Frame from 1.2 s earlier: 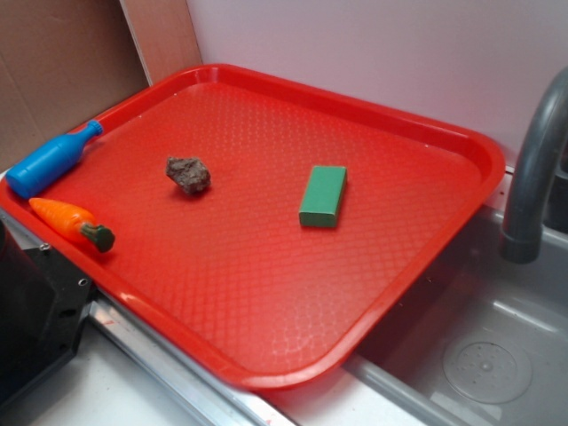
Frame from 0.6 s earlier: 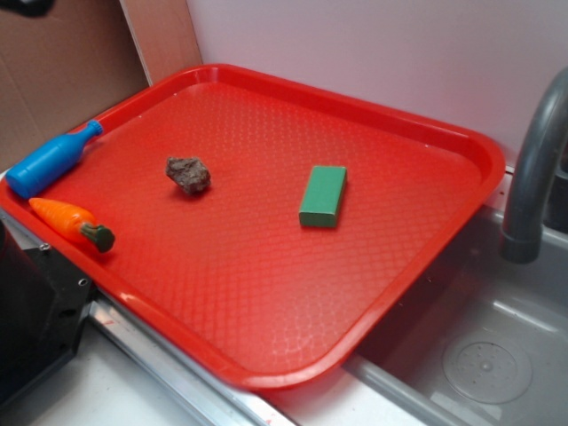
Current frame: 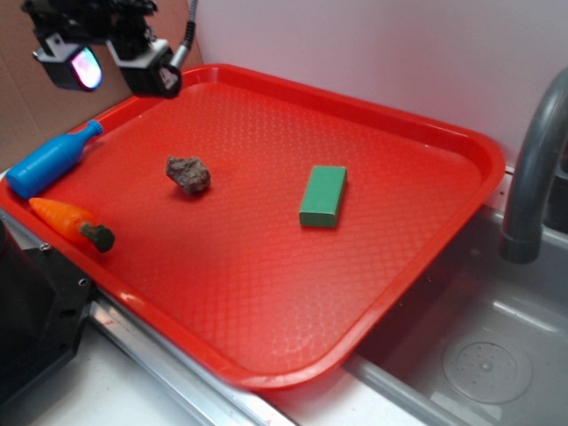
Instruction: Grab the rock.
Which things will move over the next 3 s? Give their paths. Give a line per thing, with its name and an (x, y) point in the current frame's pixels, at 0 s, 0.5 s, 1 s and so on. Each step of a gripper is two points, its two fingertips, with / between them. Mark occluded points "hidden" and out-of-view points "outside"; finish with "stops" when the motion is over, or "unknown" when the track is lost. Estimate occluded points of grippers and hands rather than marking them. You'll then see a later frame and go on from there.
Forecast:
brown rock: (188, 175) (187, 176) (182, 181) (176, 189) (146, 151) (98, 58) hidden
robot's right gripper: (103, 77)/(167, 79) (152, 139)/(208, 137) (175, 178)/(230, 182) (184, 189)/(230, 197) (167, 169)/(211, 180) (119, 22)/(153, 31) outside

